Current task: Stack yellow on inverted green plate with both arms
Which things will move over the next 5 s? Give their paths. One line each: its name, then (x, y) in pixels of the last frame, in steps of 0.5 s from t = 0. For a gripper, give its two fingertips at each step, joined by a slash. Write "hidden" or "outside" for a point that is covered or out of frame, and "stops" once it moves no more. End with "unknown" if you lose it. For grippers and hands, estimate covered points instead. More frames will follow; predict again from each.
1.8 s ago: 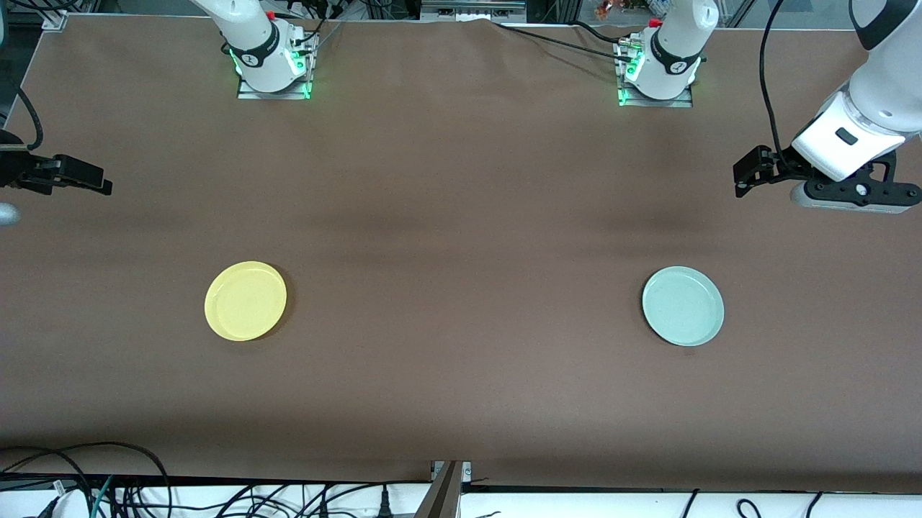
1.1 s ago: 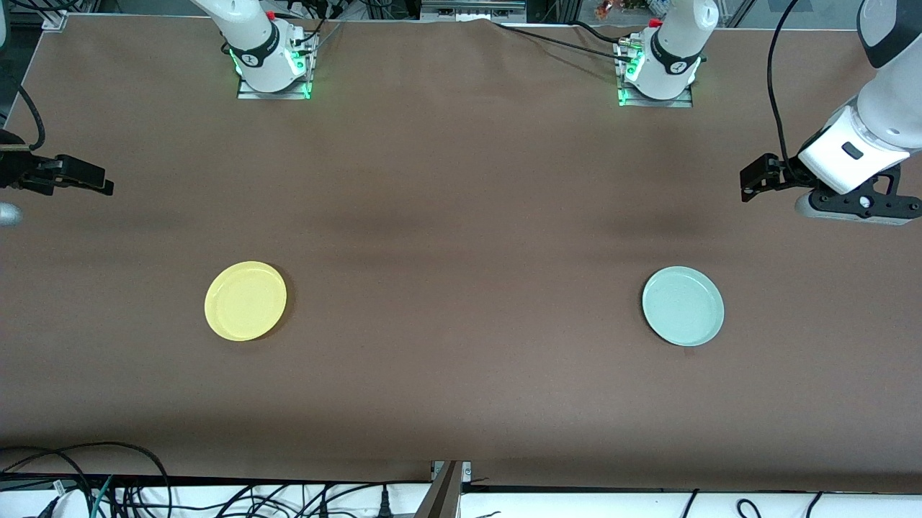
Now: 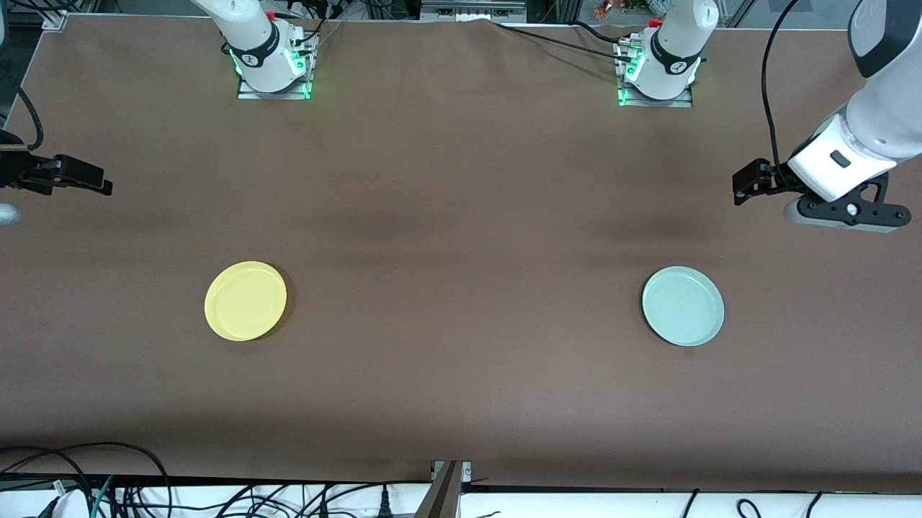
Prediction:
pale green plate: (683, 305) (683, 305) (683, 305) (683, 305) (683, 305) (683, 305) hidden hidden hidden hidden (583, 255)
robot's left gripper: (738, 199)/(795, 206) (731, 237)/(779, 243) (729, 282)/(772, 302) (727, 313)/(760, 342) (705, 312)/(733, 341) (707, 316)/(724, 335) (713, 322)/(715, 324) (698, 303)/(699, 304) (661, 273)/(663, 274) (636, 263)/(637, 264) (590, 254)/(591, 254)

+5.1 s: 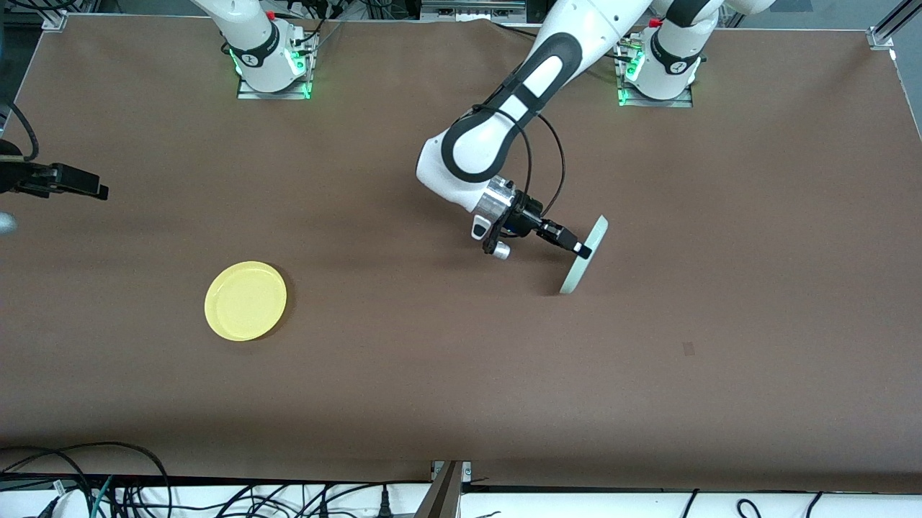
pale green plate: (583, 255) (560, 251) (539, 245) (521, 245) (513, 250) hidden (514, 256) stops
yellow plate: (245, 301) (245, 301) (245, 301) (245, 301) (245, 301) (245, 301) (245, 301) (245, 301) (244, 298) (271, 296) (337, 298)
robot's left gripper: (590, 254)/(590, 254) (562, 244)/(562, 244) (544, 234)/(545, 234) (495, 239)/(513, 240) (465, 252)/(503, 256) (555, 276)/(604, 274) (692, 277)/(751, 277) (741, 236)/(799, 237) (745, 202)/(801, 203) stops
robot's right gripper: (50, 192)/(103, 194) (73, 215)/(124, 216) (105, 242)/(151, 245) (128, 263)/(169, 268) (158, 275)/(193, 282) (173, 280)/(205, 288) (187, 282)/(217, 289) (201, 285)/(223, 289) (213, 288)/(214, 289) (229, 293)/(231, 293) (296, 290)/(297, 290)

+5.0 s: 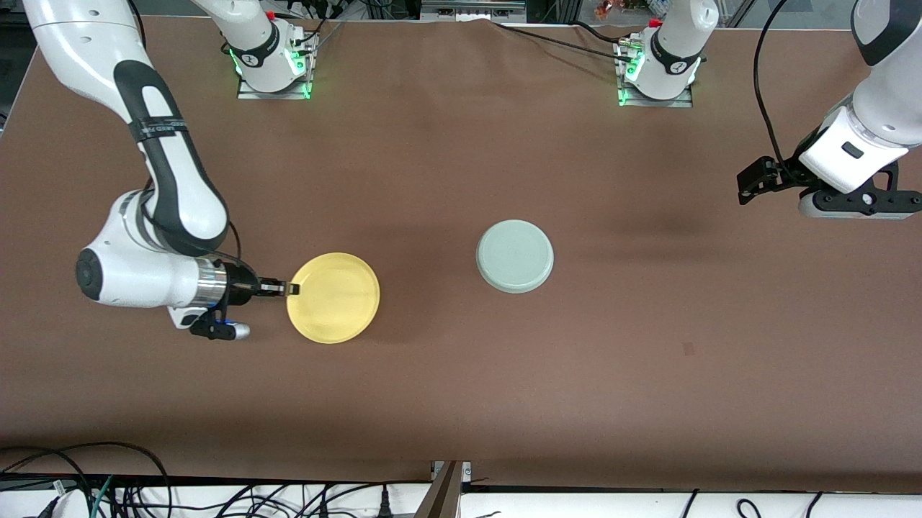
yellow plate: (333, 298) (427, 303) (499, 268) (519, 256) stops
robot's right gripper: (293, 290)/(294, 290) (388, 289)/(388, 289) (473, 251)/(474, 251) (489, 237)/(490, 238) (484, 239)/(485, 239) (482, 235)/(486, 237) (468, 238)/(493, 245) (380, 264)/(418, 271) (216, 266)/(259, 266) (117, 241)/(172, 237) (44, 198)/(100, 196)

